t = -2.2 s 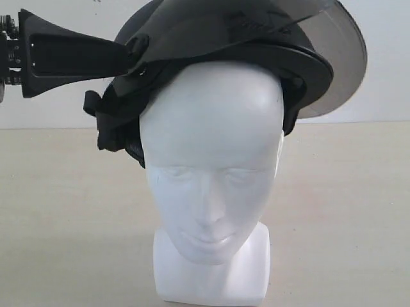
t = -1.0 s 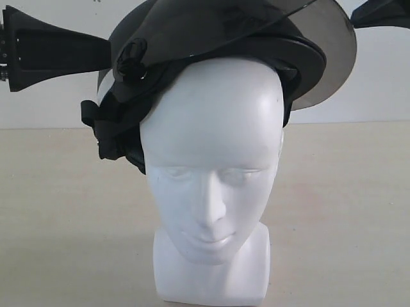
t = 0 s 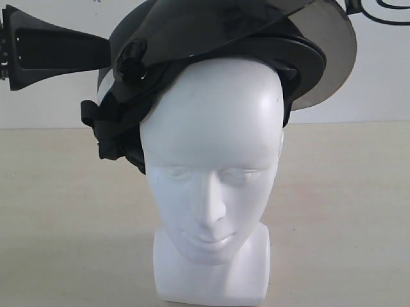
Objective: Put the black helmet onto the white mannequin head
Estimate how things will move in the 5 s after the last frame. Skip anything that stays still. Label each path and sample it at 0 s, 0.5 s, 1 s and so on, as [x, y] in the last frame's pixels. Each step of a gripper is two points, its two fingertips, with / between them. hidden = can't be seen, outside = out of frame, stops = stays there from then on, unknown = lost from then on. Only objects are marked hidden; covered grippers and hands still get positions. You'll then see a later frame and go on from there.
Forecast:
black helmet with tinted visor: [217, 61] [217, 61] [217, 61] [222, 63] [225, 65] [226, 65] [230, 68] [234, 73] [237, 78] stops

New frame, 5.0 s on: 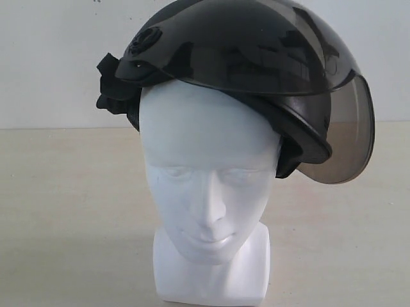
black helmet with tinted visor: [237, 78] [237, 78] [237, 78] [237, 79] [238, 83] [239, 86] [240, 87] [240, 87] [237, 87] [227, 79] [217, 76]
right gripper: outside [313, 16]/[311, 9] [313, 20]/[311, 12] [321, 21]/[318, 13] [338, 19]/[336, 10] [355, 16]/[353, 7] [340, 85]/[339, 76] [302, 177]/[302, 168] [288, 174]/[288, 165] [286, 153]/[286, 144] [289, 139]/[290, 129]

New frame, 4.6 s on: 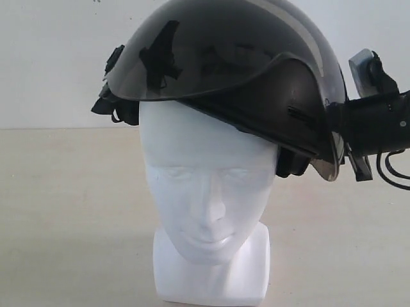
black helmet with tinted visor: [225, 77] [215, 75] [205, 73] [199, 72] [199, 72] [199, 72] [199, 72] [200, 73] [200, 73] [201, 76] [201, 77]
left gripper: outside outside outside outside [127, 1]/[126, 7] [131, 5]/[128, 13] [135, 7]/[131, 16] [142, 5]/[138, 13] [145, 4]/[140, 12] [151, 3]/[147, 12] [155, 3]/[150, 12]
right gripper: [285, 148]/[285, 139] [290, 136]/[291, 126] [294, 124]/[296, 113] [297, 116]/[300, 106] outside [265, 7]/[264, 2] [256, 7]/[256, 2] [257, 3]/[257, 0] [255, 1]/[255, 0] outside outside

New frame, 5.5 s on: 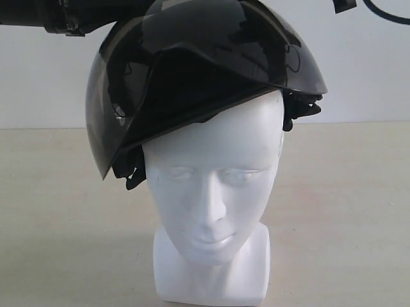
black helmet with tinted visor: [201, 77] [201, 77] [201, 77] [201, 77] [202, 80] [204, 91] [209, 105] [211, 114] [211, 117] [210, 122] [209, 127]
left gripper: [156, 3]/[151, 12] [137, 10]/[133, 20] [130, 15]/[126, 26] [121, 27]/[118, 38] [132, 19]/[128, 30] [144, 16]/[141, 29] [151, 29]/[147, 43] [152, 43]/[148, 57] [150, 45]/[148, 60] stops
right gripper: outside [266, 1]/[266, 0] [264, 4]/[263, 0] [225, 4]/[225, 0] outside [205, 2]/[205, 0] [212, 7]/[214, 12] [222, 18]/[225, 30] [229, 31]/[232, 44] [240, 60]/[245, 74] [255, 99]/[261, 115]

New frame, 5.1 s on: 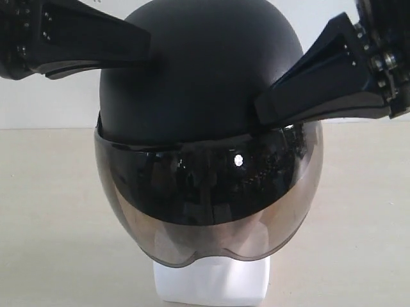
left gripper: [149, 46]/[148, 60] [144, 29]/[142, 45] outside outside outside outside outside outside outside outside outside
right gripper: [258, 107]/[265, 123] [272, 120]/[280, 136] outside outside outside outside outside outside outside outside outside

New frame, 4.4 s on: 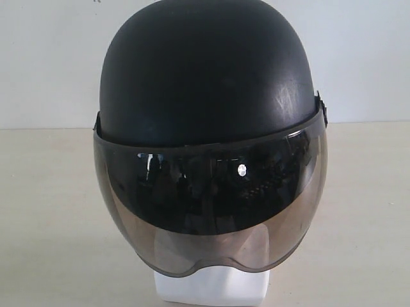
left gripper: outside outside outside outside [105, 138]/[106, 129] [127, 134]/[127, 126] [138, 150]/[137, 141] [136, 165]/[135, 156] [110, 146]/[111, 136] outside outside
right gripper: outside outside [283, 79]/[290, 98] [282, 98]/[285, 103] [281, 116]/[281, 108] [282, 119]/[281, 108] [285, 131]/[284, 120] [293, 151]/[293, 140] [300, 145]/[299, 133] outside outside

